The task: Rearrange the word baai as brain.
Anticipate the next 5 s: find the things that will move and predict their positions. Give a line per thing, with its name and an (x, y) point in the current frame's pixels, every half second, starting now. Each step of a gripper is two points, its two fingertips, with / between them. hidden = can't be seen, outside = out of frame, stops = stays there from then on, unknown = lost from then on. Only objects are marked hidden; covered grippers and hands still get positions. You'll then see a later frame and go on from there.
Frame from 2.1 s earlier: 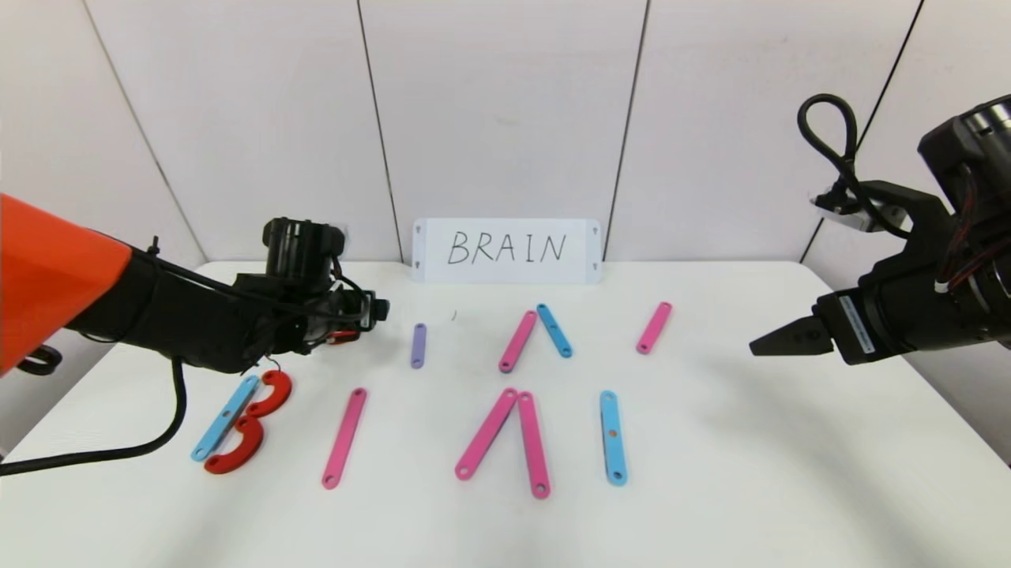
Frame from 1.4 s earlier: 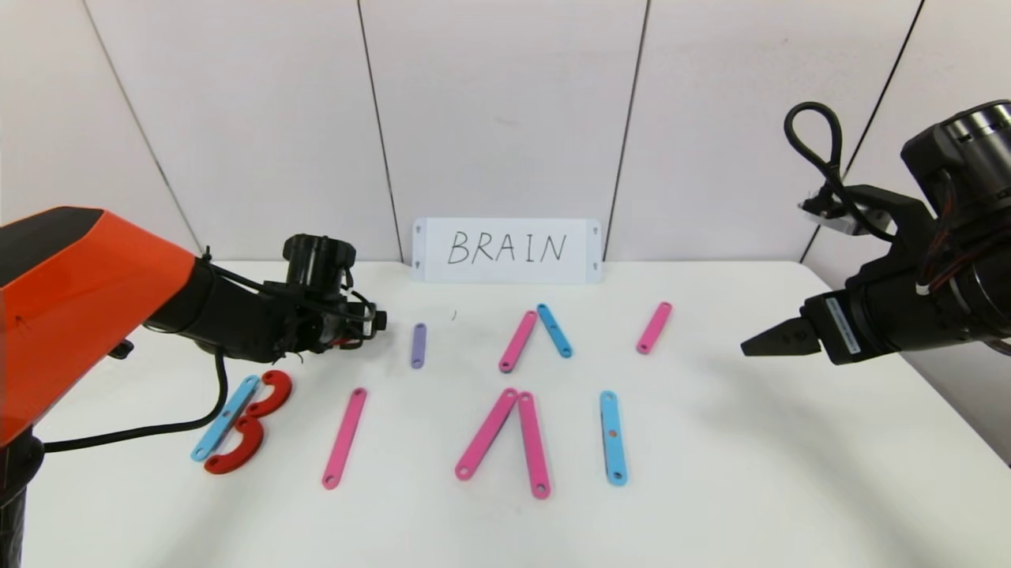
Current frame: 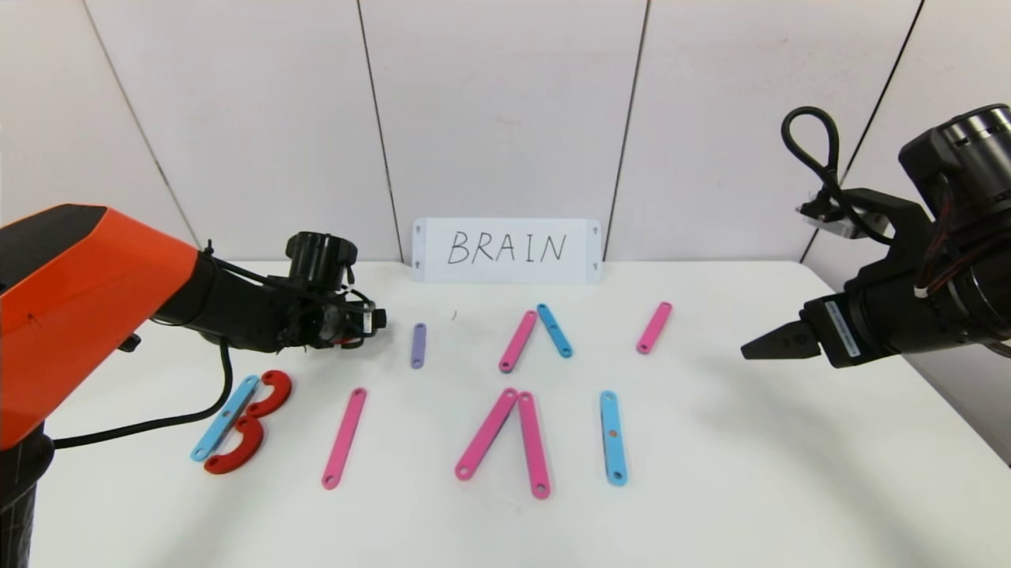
robot's left gripper: (322, 324)/(381, 321) (323, 327)/(382, 324) (330, 327)/(376, 324) (349, 326)/(358, 325) (348, 324)/(356, 323) (345, 316)/(353, 315) (352, 306)/(361, 305) (355, 312)/(365, 311) (353, 348)/(364, 347) (372, 381)/(383, 380) (387, 399)/(398, 398)

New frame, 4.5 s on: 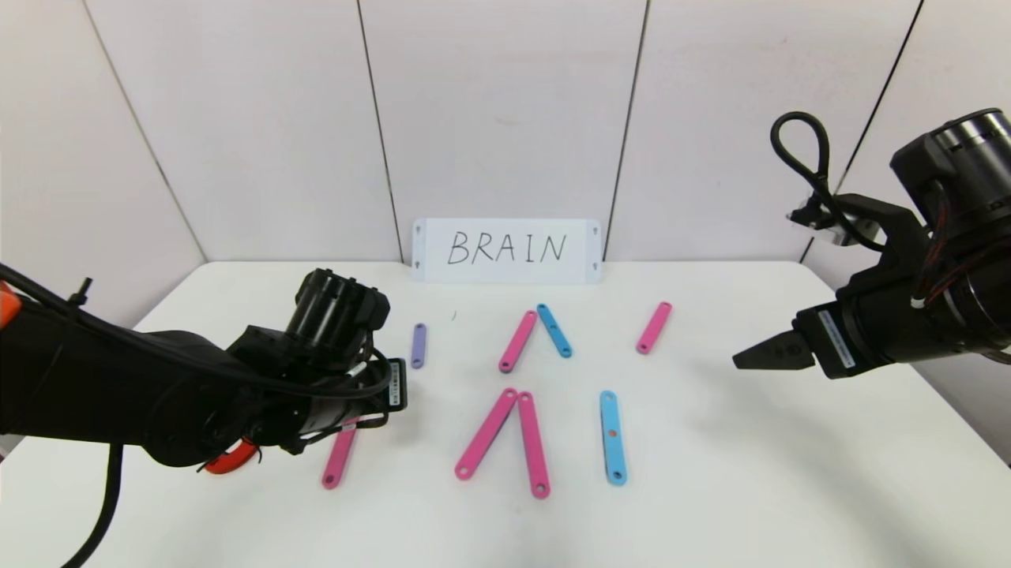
robot's left gripper: (373, 382)/(384, 381) (388, 400)/(398, 399) (391, 403)/(401, 402) (393, 397)/(403, 396) (390, 408)/(400, 407) (401, 406)/(412, 404) (398, 403)/(408, 400) (394, 400)/(404, 396) stops

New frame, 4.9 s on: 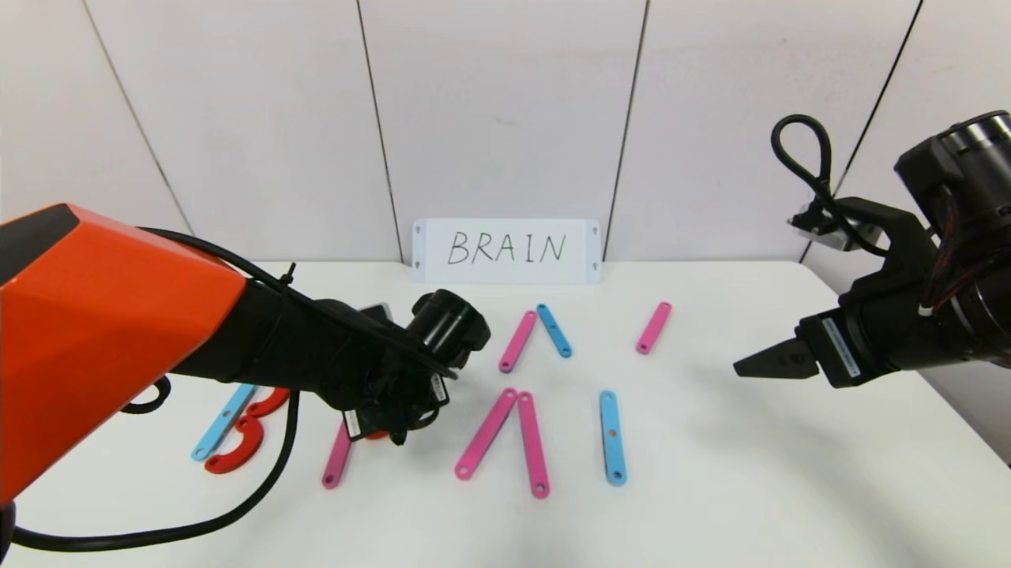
robot's left gripper: (391, 402)/(401, 398) (390, 404)/(400, 400) (386, 404)/(399, 399) (361, 409)/(419, 389) (362, 356)/(436, 341) (379, 331)/(445, 315) (369, 339)/(433, 327) (375, 343)/(440, 334) (379, 335)/(444, 329) (387, 342)/(450, 337) (384, 349)/(447, 346)

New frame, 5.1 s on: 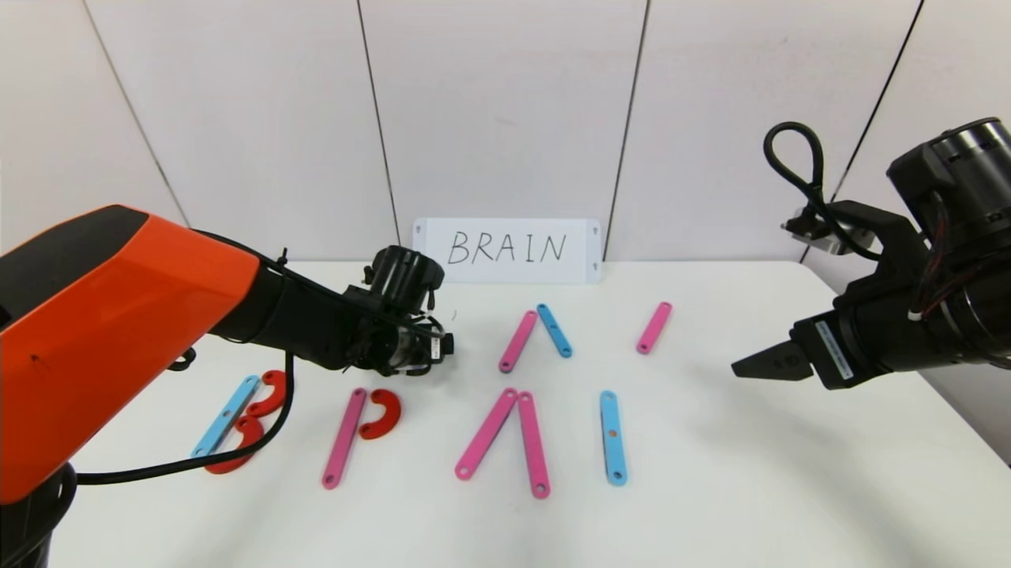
robot's left gripper: (383, 350)/(446, 347) (380, 351)/(443, 351) (384, 345)/(446, 343) (383, 346)/(444, 344) (395, 346)/(433, 345) (411, 346)/(420, 346) (406, 330)/(415, 329) (365, 346)/(375, 344) (363, 400)/(374, 397) (357, 444)/(369, 439) (356, 473)/(368, 467)

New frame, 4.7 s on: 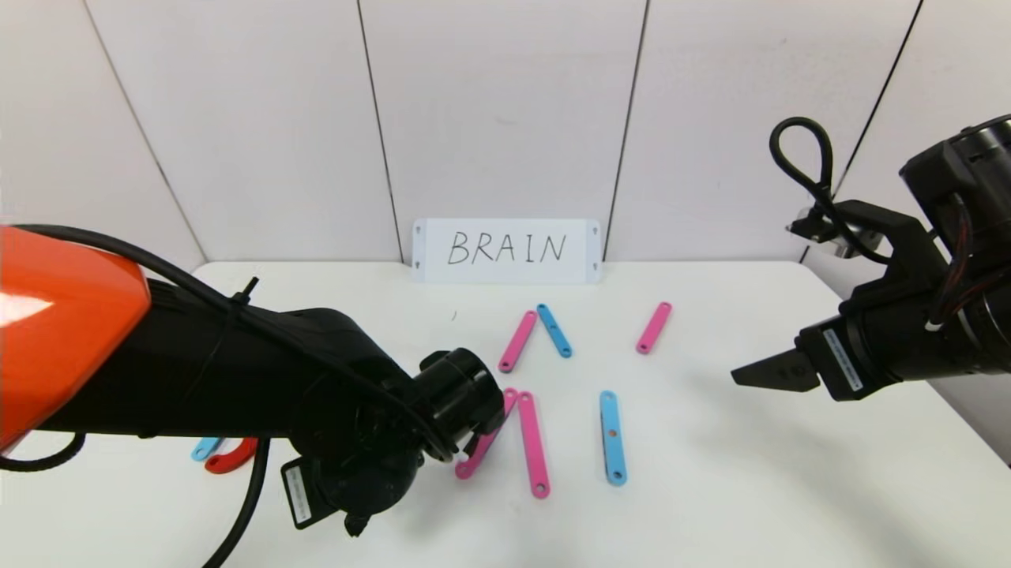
robot's left gripper: (345, 466)/(357, 460) (363, 468)/(375, 462) (367, 477)/(379, 471) (365, 480)/(377, 474) (365, 478)/(376, 472) (367, 476)/(378, 470) (367, 468)/(378, 462) (368, 471)/(379, 465) (354, 480)/(395, 458) (330, 476)/(412, 435) (303, 335)/(398, 309)
robot's right gripper: (740, 370)/(811, 341) (739, 371)/(811, 342) (738, 372)/(810, 343) (736, 374)/(807, 345) (734, 376)/(805, 346) (732, 379)/(802, 349) (730, 383)/(800, 351) (730, 383)/(800, 351) (730, 384)/(800, 352) (727, 374)/(797, 344) (727, 323)/(800, 303)

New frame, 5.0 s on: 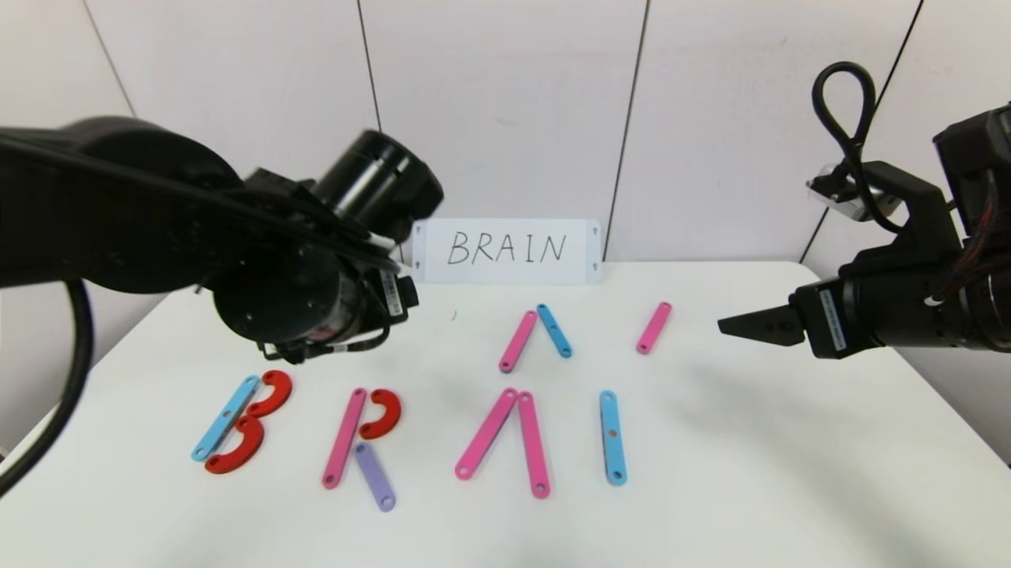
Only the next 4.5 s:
robot's left gripper: (303, 335)/(398, 309) (279, 301)/(375, 272) (260, 370)/(349, 342) (277, 404)/(360, 391) (269, 435)/(346, 431) (297, 417)/(367, 417) (310, 423)/(377, 426) (326, 417)/(390, 424) (332, 422)/(396, 430) (338, 426)/(402, 435)

